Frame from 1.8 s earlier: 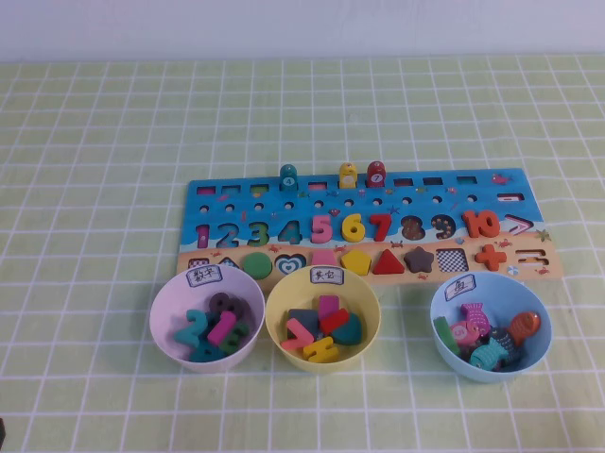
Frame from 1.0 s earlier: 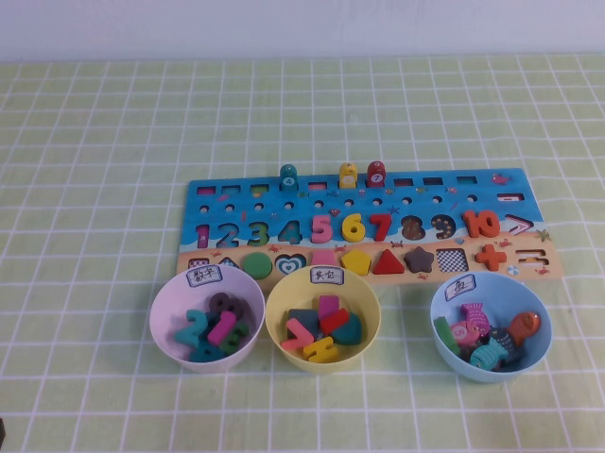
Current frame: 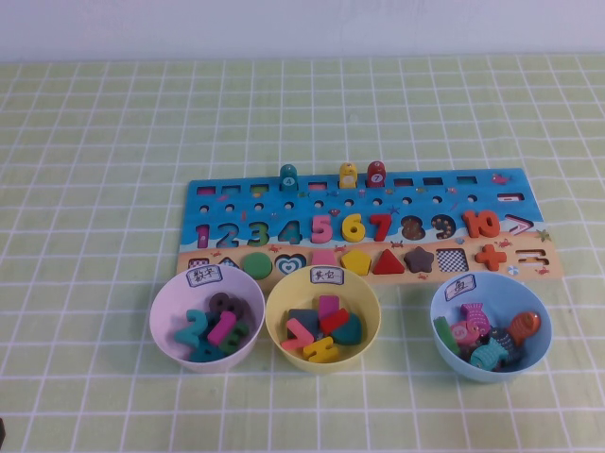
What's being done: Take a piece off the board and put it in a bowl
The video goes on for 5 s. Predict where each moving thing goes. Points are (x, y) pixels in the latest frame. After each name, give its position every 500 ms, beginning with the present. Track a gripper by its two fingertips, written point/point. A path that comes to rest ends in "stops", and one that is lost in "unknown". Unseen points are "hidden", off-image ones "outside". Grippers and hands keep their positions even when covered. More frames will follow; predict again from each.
orange number 10 piece: (482, 224) (482, 224) (482, 224) (482, 224) (482, 224) (482, 224) (482, 224) (482, 224) (469, 218) (447, 209) (425, 200)
black robot gripper: outside outside (547, 185)/(570, 209) (524, 197)/(550, 221) (477, 201)/(509, 219) (458, 206)/(493, 216) (460, 221)/(497, 224) (462, 236)/(502, 233) (447, 233)/(485, 231) (421, 217)/(453, 224) (394, 202)/(421, 216)

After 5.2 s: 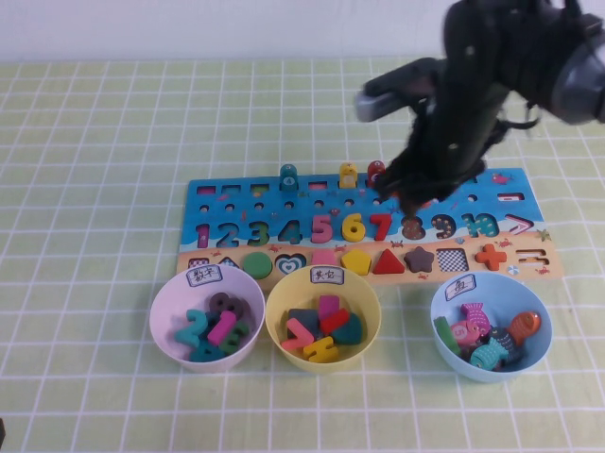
orange number 10 piece: (416, 196) (280, 266) (225, 306) (225, 311) (233, 309) stops
black robot gripper: (384, 196)/(408, 213) (266, 266)/(282, 287) (217, 297)/(232, 324) (225, 252)/(235, 289) (242, 191)/(246, 239) (377, 235)/(434, 343) (479, 334)/(545, 442) (547, 272)/(603, 438) outside outside outside

